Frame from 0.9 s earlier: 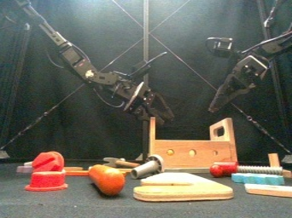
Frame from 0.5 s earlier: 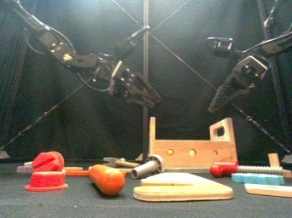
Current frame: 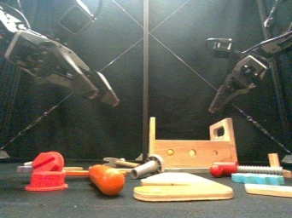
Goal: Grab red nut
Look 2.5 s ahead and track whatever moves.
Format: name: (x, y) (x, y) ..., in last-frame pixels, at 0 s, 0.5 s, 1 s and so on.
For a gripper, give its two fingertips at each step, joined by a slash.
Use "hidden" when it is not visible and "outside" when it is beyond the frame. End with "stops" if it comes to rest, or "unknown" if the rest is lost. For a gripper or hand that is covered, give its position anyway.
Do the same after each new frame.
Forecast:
red nut: (47, 181) (47, 181) (47, 181) (47, 181) (48, 178) (49, 173)
left gripper: (92, 97)/(116, 105) (42, 144)/(89, 146) (27, 173)/(82, 165) (20, 190)/(70, 178) (27, 185)/(59, 176) (35, 177)/(60, 171)

